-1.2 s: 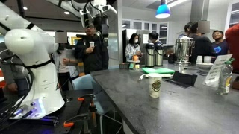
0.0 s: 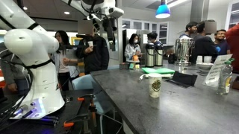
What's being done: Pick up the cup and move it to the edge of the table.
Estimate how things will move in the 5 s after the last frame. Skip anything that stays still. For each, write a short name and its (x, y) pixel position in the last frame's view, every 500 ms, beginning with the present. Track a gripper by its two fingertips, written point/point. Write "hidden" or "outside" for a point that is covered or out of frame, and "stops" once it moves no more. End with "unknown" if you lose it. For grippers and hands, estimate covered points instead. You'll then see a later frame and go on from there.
white cup with dark crest: (155, 86) (155, 86) (155, 86) (155, 86) (155, 86) (154, 85) (155, 86) (157, 88) (156, 92) (151, 94) (146, 95)
gripper: (113, 49)/(114, 51) (131, 61)/(132, 58) (141, 73)/(143, 68) (148, 77)/(149, 72) (151, 82)/(152, 78) (152, 82)/(153, 80) (153, 81)/(153, 80) (157, 83)/(157, 82) (156, 88)/(156, 86) (149, 90)/(150, 89) (144, 91)/(144, 90)

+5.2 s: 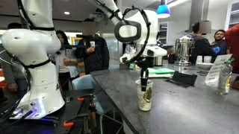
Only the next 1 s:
gripper: (144, 91)/(144, 90) (145, 91)/(145, 86) (147, 76)/(143, 72)

